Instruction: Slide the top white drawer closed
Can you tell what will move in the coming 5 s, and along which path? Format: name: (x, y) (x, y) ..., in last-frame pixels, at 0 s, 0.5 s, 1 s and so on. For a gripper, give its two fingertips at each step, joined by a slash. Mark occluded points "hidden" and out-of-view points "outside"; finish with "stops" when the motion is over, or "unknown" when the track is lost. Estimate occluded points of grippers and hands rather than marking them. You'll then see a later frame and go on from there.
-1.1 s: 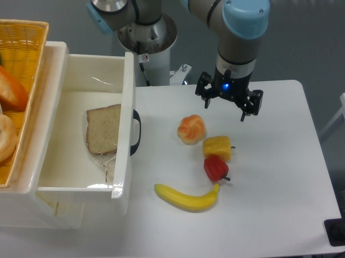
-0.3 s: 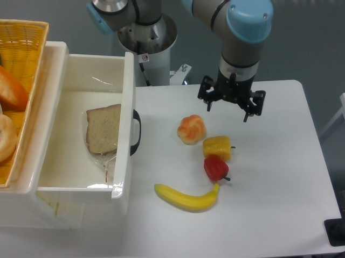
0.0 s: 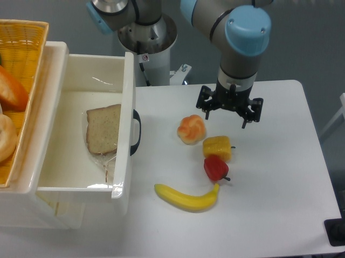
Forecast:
white drawer with black handle: (91, 129) (91, 129) (91, 129) (91, 129) (91, 129) (91, 129) (89, 129) (85, 129) (75, 128) (66, 128) (58, 128)
bread slice in plastic wrap: (103, 131) (103, 131) (103, 131) (103, 131) (103, 131) (103, 131) (102, 130) (98, 130) (87, 130) (75, 129) (65, 129)
gripper: (242, 126)/(208, 118) (224, 133)/(192, 127) (211, 142)/(180, 137) (200, 143)/(171, 139) (184, 151)/(156, 145) (176, 153)/(147, 147) (173, 154)/(145, 146) (167, 155)/(139, 146) (159, 154)/(130, 145) (146, 154)/(117, 144) (139, 154)/(109, 143)

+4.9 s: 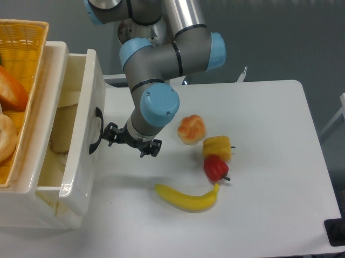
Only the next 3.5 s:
white drawer with black handle: (60, 128) (52, 128) (46, 128) stops
bread slice in plastic wrap: (67, 129) (58, 129) hidden hidden hidden hidden hidden hidden
gripper: (141, 154)/(111, 144) (132, 153)/(102, 143) (125, 152)/(95, 142) (124, 152)/(95, 142) (146, 154)/(115, 145) (205, 146)/(172, 139) (249, 121)/(216, 114) (269, 92)/(237, 80)

